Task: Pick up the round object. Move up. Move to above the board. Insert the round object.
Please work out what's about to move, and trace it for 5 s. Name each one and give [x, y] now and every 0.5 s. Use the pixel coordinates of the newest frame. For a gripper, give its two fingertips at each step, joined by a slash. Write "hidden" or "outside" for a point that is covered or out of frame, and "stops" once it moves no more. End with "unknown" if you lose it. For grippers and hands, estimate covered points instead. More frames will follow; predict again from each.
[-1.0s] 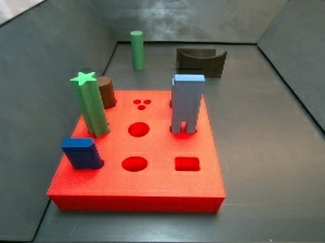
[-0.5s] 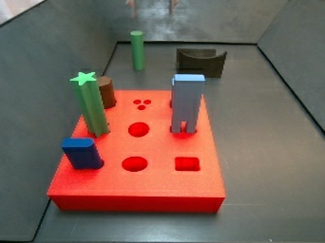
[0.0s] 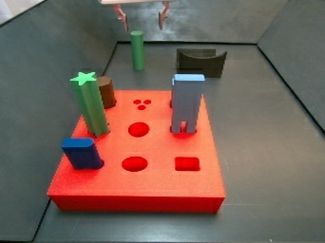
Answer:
green cylinder peg: [138, 50] [138, 50] [138, 50] [139, 48] [138, 41] [137, 34] [137, 22] [138, 7] [138, 1] [140, 0] [146, 0]
gripper: [160, 29]/[130, 31] [155, 43]/[125, 45] [148, 47]/[130, 48] [146, 47]/[133, 48] [146, 47]/[132, 48] [146, 33]/[132, 34] [146, 18]/[131, 20] outside outside outside outside

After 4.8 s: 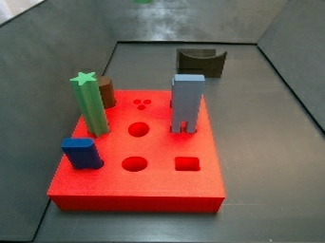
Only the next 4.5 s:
green cylinder peg: [143, 0] [149, 1] [154, 6] [151, 35] [146, 71] [141, 94] [136, 104] [137, 99] [135, 97] [131, 101]
gripper: outside outside outside [168, 30]/[145, 25] [157, 71]/[137, 64] [155, 97]/[137, 89] [145, 108]/[129, 98] [143, 103]/[128, 93] [145, 104]/[130, 93] [144, 107]/[129, 96]

